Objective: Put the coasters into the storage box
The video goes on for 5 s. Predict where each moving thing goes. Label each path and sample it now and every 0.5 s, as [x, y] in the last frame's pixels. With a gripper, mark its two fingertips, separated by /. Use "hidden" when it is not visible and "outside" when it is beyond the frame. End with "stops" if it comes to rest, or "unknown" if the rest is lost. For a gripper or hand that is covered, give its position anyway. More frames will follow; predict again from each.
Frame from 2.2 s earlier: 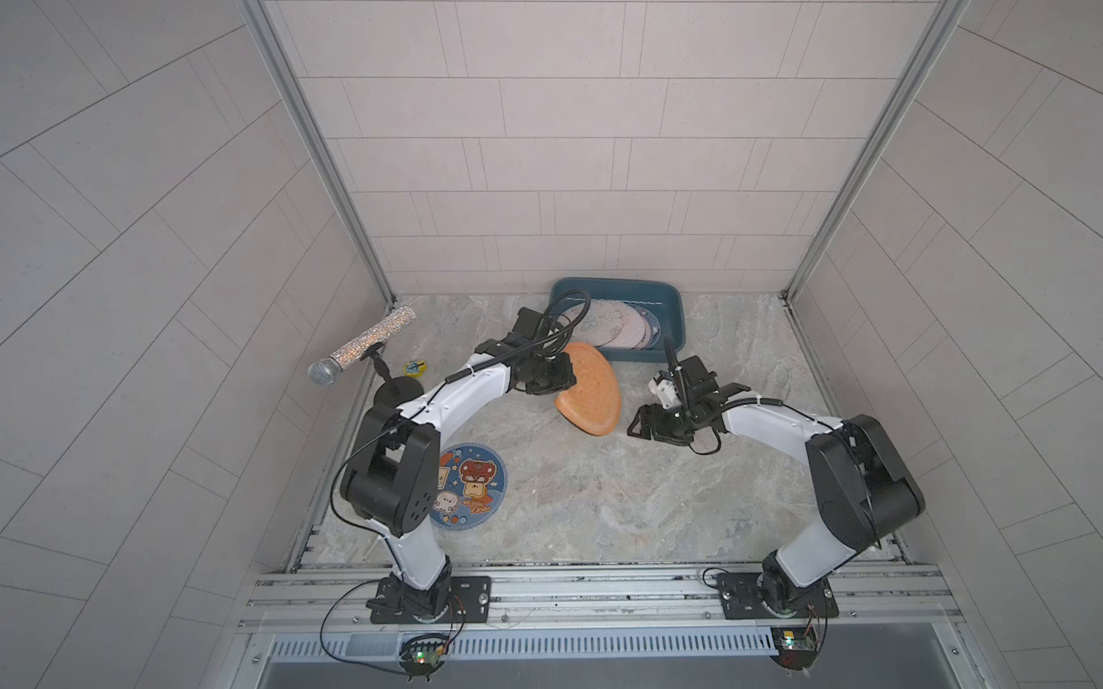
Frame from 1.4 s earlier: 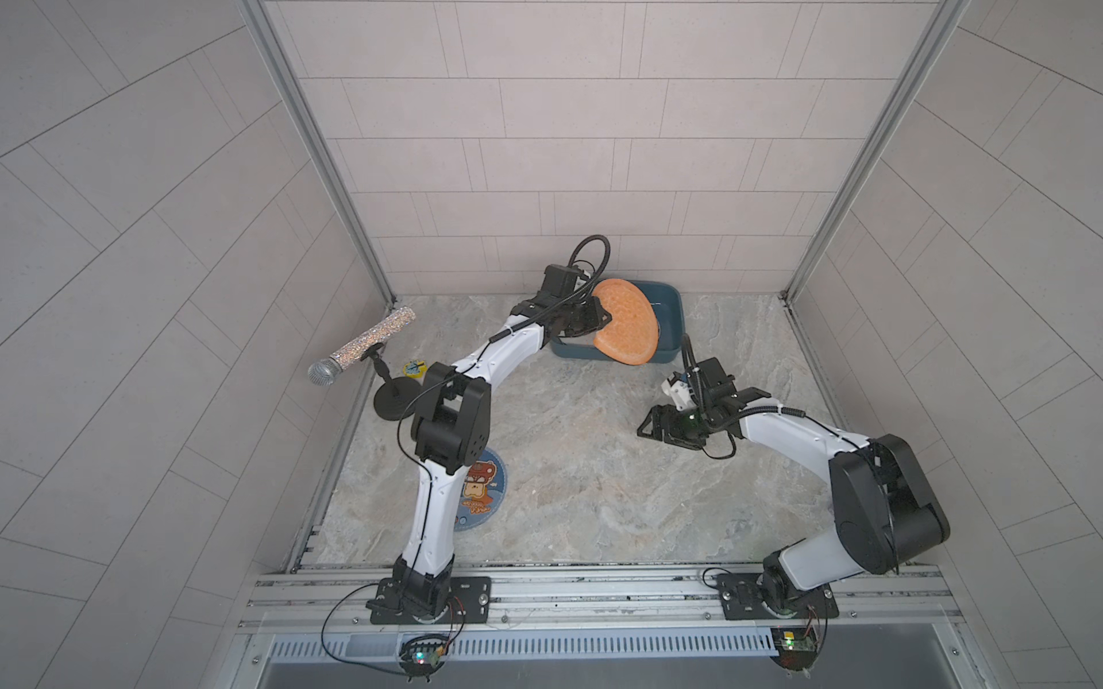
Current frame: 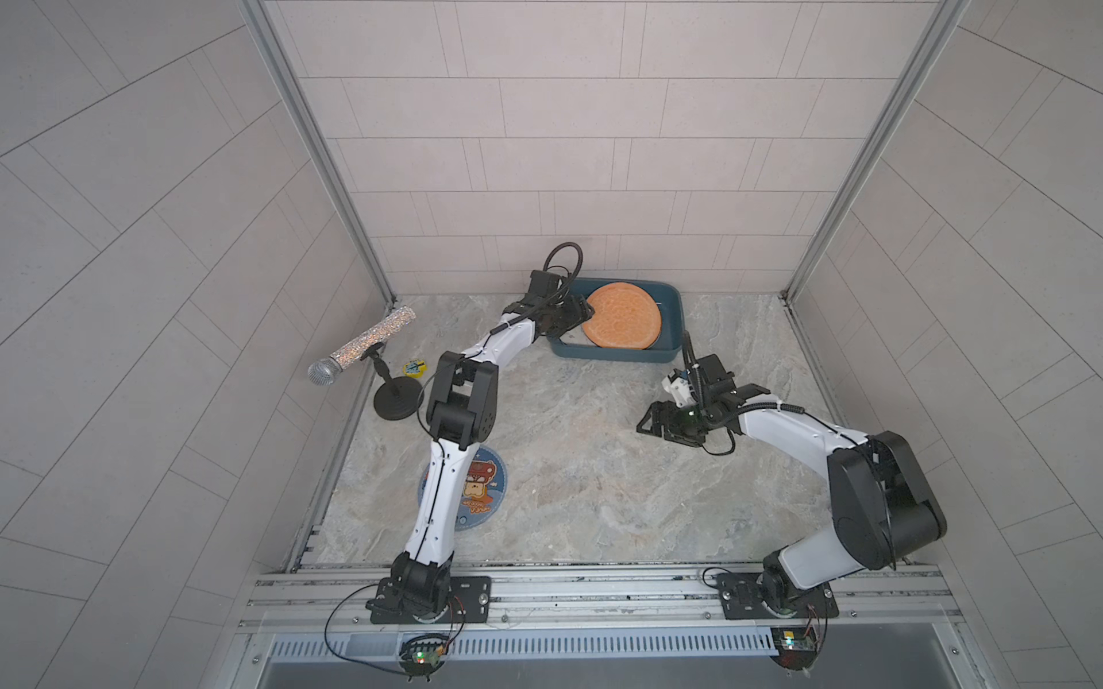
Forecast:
blue cartoon bear coaster: [462, 486] [462, 486] [462, 486] [462, 486] [462, 486] [463, 485] [473, 482] [501, 475] [519, 474] [525, 471] [543, 465]
left gripper: [589, 320]/[591, 307] [574, 331]/[574, 315] [519, 401]/[510, 374] [444, 475]/[474, 439] [402, 521]/[448, 457] [405, 521]/[449, 457] [421, 508]/[465, 450] [452, 495]/[497, 445] [462, 497]/[513, 451] [464, 500]/[519, 455] [494, 487]/[545, 452]
right gripper: [636, 431]/[648, 408] [636, 431]/[648, 408] [636, 431]/[648, 408] [634, 433]/[648, 409] [634, 430]/[648, 406] [632, 429]/[646, 404] [632, 428]/[646, 403] [628, 430]/[642, 405] [623, 433]/[637, 409] [619, 437]/[632, 413] [612, 442]/[624, 418]

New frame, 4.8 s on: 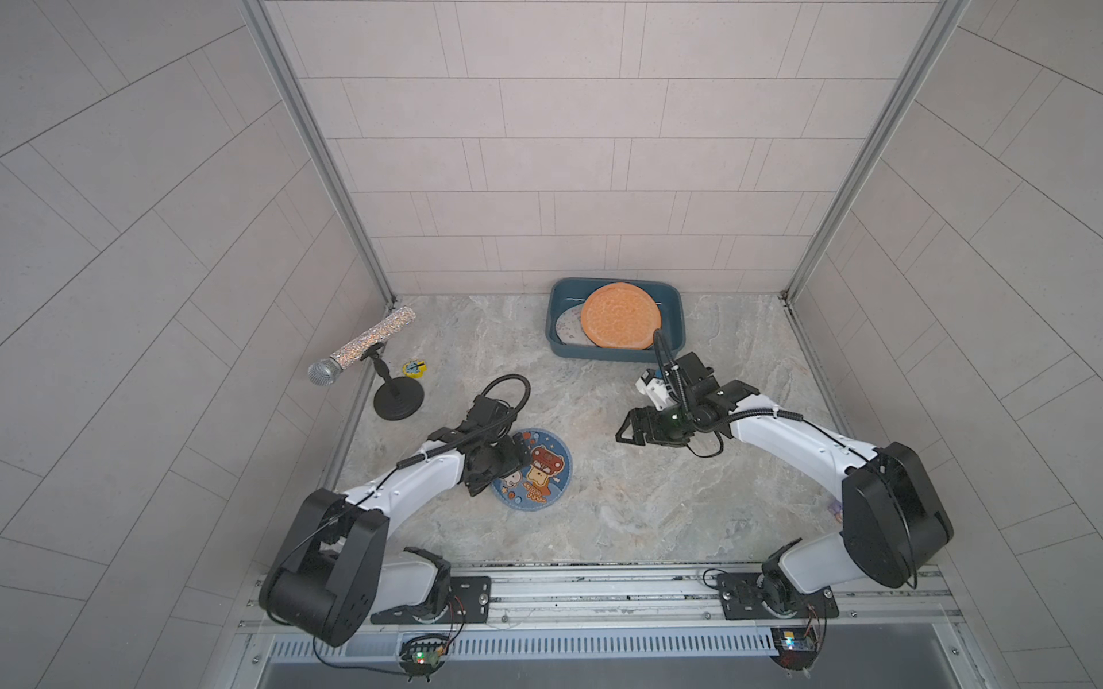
blue cartoon bear coaster: [531, 469] [562, 460] [564, 460] [564, 460] [565, 459] [567, 458] [572, 451] [592, 380] [627, 328] [626, 316] [614, 316]
left gripper: [477, 493]/[529, 451] [519, 479]/[569, 453] [507, 486]/[558, 463] [510, 482]/[557, 461] [516, 480]/[554, 460] [530, 475]/[551, 460] [550, 453]/[557, 444] [584, 381]/[587, 371] [621, 332]/[623, 322] [617, 320]/[617, 311] [602, 323]/[600, 316]
right gripper: [615, 439]/[627, 415] [607, 446]/[619, 422] [598, 462]/[605, 438] [592, 460]/[594, 439] [588, 460]/[589, 438] [587, 460]/[588, 439] [598, 458]/[603, 434] [621, 451]/[631, 427] [637, 441]/[650, 419] [642, 439]/[657, 415] [644, 438]/[658, 414]

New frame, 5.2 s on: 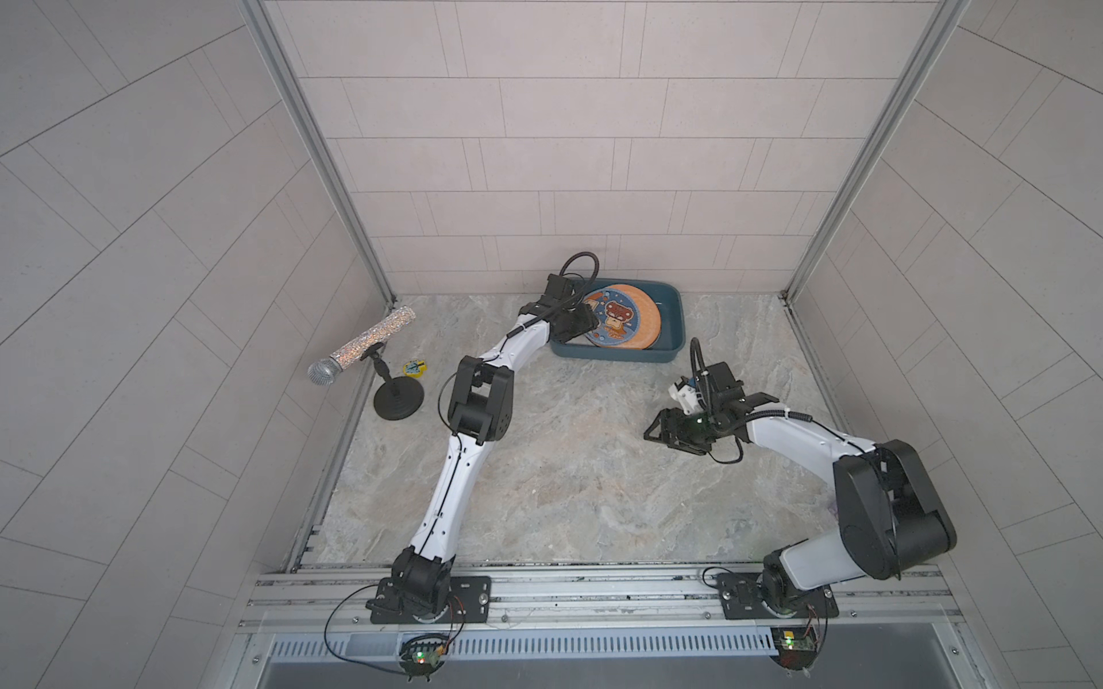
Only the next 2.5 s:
left gripper: [596, 326]/[593, 319] [591, 326]/[595, 310] [546, 360]/[541, 334] [496, 391]/[489, 364] [478, 409]/[473, 382] [476, 417]/[471, 389]
right gripper: [645, 438]/[658, 413] [648, 427]/[662, 405] [667, 408]/[669, 382] [691, 405]/[687, 378] [701, 417]/[699, 390] [705, 419]/[705, 391]

